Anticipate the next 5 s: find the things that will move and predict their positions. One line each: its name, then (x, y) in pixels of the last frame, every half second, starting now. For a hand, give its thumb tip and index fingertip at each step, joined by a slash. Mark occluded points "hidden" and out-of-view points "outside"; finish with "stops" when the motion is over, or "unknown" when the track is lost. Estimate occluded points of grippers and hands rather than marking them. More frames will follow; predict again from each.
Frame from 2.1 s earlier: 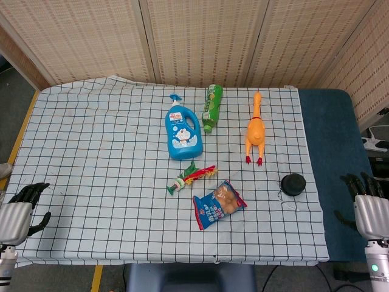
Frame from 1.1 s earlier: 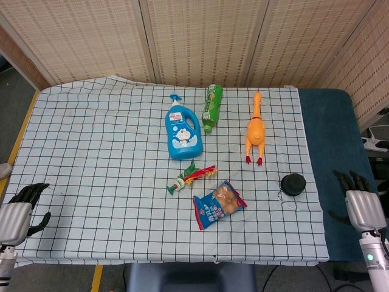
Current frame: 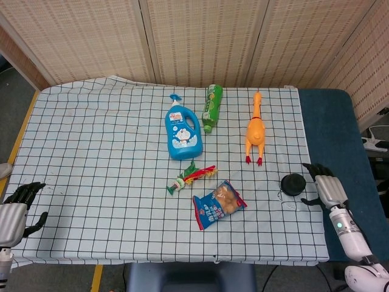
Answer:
black dice cup cover: (294, 184) (294, 184) (293, 184) (293, 184) (293, 184) (292, 181) (290, 174) (308, 170) (310, 176) (292, 176) (327, 172)
black dice cup base with dice: (292, 186) (292, 186) (292, 186) (292, 186) (292, 185) (291, 182) (288, 174) (307, 171) (309, 177) (289, 177) (325, 172)
right robot hand: (301, 200)/(302, 164) (294, 195)/(293, 162) (291, 197)/(290, 166) (290, 199)/(289, 169) (291, 196)/(290, 172) (289, 193)/(291, 170) (287, 187)/(288, 161) (307, 183)/(307, 158) (310, 189)/(309, 162) (287, 191)/(291, 162) (326, 189)/(328, 159)

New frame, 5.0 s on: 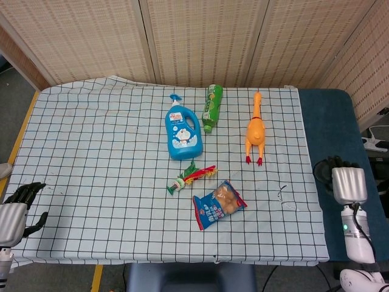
black dice cup cover: (327, 172) (309, 175) (295, 180) (290, 179) (289, 183) (291, 184) (292, 186) stops
black dice cup base with dice: (325, 172) (307, 176) (293, 180) (288, 180) (288, 184) (290, 184) (290, 187) stops
right robot hand: (326, 189)/(328, 159) (307, 188)/(310, 163) (293, 193)/(294, 167) (289, 192)/(288, 166) (288, 195)/(287, 170) (291, 195)/(289, 169) (293, 196)/(291, 168) (295, 197)/(295, 166) (298, 197)/(298, 179) stops

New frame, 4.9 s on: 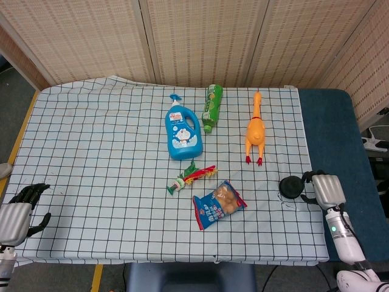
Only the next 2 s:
black dice cup cover: (292, 187) (292, 187) (294, 187) (316, 191) (321, 194)
right robot hand: (301, 195)/(302, 181) (294, 197)/(291, 169) (295, 197)/(294, 174) (314, 201)/(317, 177) (322, 206)/(326, 177)

